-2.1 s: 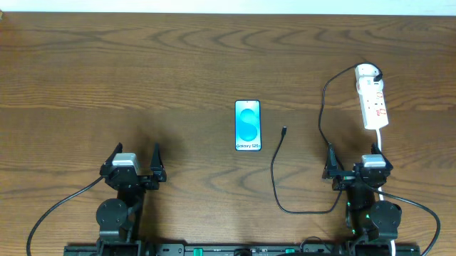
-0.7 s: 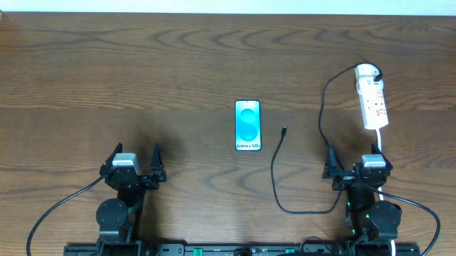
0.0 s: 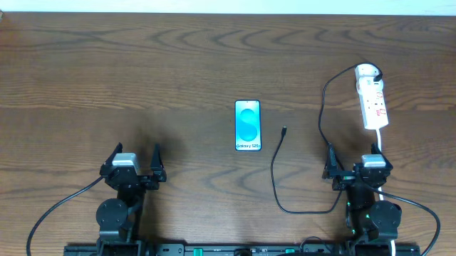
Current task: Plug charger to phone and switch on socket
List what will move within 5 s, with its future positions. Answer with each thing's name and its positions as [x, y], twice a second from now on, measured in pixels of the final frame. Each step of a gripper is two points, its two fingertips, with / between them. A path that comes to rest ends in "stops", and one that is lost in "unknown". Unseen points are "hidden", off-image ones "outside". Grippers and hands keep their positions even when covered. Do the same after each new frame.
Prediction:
robot's left gripper: [122, 145]/[157, 146] [128, 145]/[161, 146] [120, 131]/[155, 135] [121, 104]/[157, 101] [158, 100]/[190, 95] [194, 92]/[227, 95] [224, 107]/[254, 110] [227, 111]/[256, 110] [233, 114]/[262, 115] stops

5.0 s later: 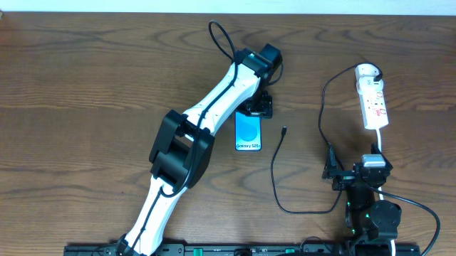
blue Galaxy smartphone: [248, 125] [248, 125] [248, 125] [248, 125] [247, 125] [247, 125] [249, 125] [241, 129] [245, 109] [241, 87] [237, 73]
robot's left gripper: [233, 116]/[262, 118] [237, 118]/[266, 120] [236, 124]/[263, 125] [235, 125]/[263, 125] [235, 127]/[262, 127] [236, 127]/[263, 128] [238, 128]/[262, 128] [230, 131]/[254, 131] [234, 109]/[260, 103] [238, 92]/[251, 73] [234, 79]/[240, 52]

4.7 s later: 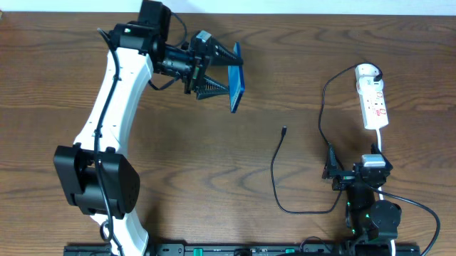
blue Galaxy smartphone: [237, 77] [237, 70] [237, 69] stops
robot's left gripper: [232, 86]/[242, 64] [234, 79]/[240, 51] [235, 79]/[240, 51] [235, 79]/[240, 51] [235, 79]/[240, 51] [235, 79]/[240, 51] [235, 79]/[240, 51] [234, 80]/[240, 51] [233, 80]/[239, 51] [231, 76]/[238, 48] [231, 76]/[238, 48]
robot's right gripper: [330, 146]/[370, 144] [330, 146]/[370, 144] [330, 146]/[370, 144] [330, 146]/[370, 144] [329, 141]/[369, 136] [335, 130]/[381, 115] [297, 89]/[323, 71] [293, 75]/[325, 66] [242, 86]/[277, 80] [227, 76]/[258, 78] [228, 68]/[249, 70]

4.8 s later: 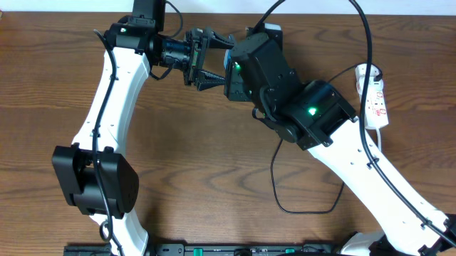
blue Galaxy smartphone: [234, 67] [234, 67] [234, 67] hidden [251, 60] [254, 60] [256, 57] [256, 55] [255, 54] [251, 56] [246, 58]
robot's left gripper: [231, 76]/[238, 48] [231, 76]/[238, 48] [231, 76]/[238, 48] [231, 77]/[239, 47] [230, 80]/[240, 43] [234, 74]/[239, 48] [234, 73]/[239, 49] [236, 71]/[239, 50] [236, 68]/[238, 53] [236, 67]/[238, 55] [236, 61]/[236, 58]
robot's right gripper: [229, 68]/[254, 70] [230, 68]/[245, 70] [235, 68]/[239, 68] [237, 67]/[237, 67] [253, 59]/[253, 59] [247, 62]/[247, 62] [252, 59]/[252, 59] [248, 61]/[248, 61] [247, 60]/[247, 60] [244, 61]/[244, 61] [242, 61]/[242, 61]

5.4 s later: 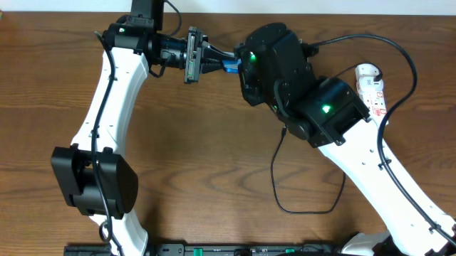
blue Galaxy smartphone: [240, 59] [237, 58] [232, 57] [223, 63] [223, 63] [221, 64] [221, 65] [221, 65] [221, 65] [221, 65] [224, 58]
robot's left gripper: [236, 61]/[236, 60] [233, 54]/[234, 53] [229, 54]/[230, 53] [221, 61]/[222, 60] stops
robot's right gripper: [240, 45]/[245, 70] [276, 32]/[307, 61] [301, 82]/[339, 98] [290, 123]/[321, 139] [284, 143]/[306, 154] [283, 135]/[295, 141] [281, 133]/[291, 139] [280, 133]/[287, 137] [280, 135]/[284, 137] stops

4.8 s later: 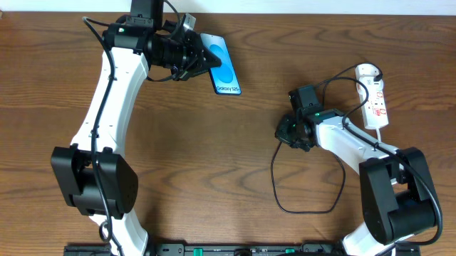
blue Galaxy smartphone: [221, 65] [229, 49] [238, 35] [239, 32] [239, 31] [240, 31] [244, 33] stops
black charger cable: [324, 141] [321, 140] [311, 135] [302, 130] [297, 128] stops
robot's left gripper: [219, 62]/[220, 62] [225, 50]/[226, 50] [238, 30]/[238, 30] [238, 30]/[238, 29] [238, 29]/[238, 29] [238, 29]/[238, 29] [243, 32]/[244, 31] stops
robot's right gripper: [281, 136]/[283, 137] [275, 129]/[275, 129] [257, 107]/[257, 107] [253, 101]/[253, 101] [247, 94]/[247, 94] [248, 90]/[248, 90] [244, 91]/[244, 91] [246, 91]/[246, 91] stops

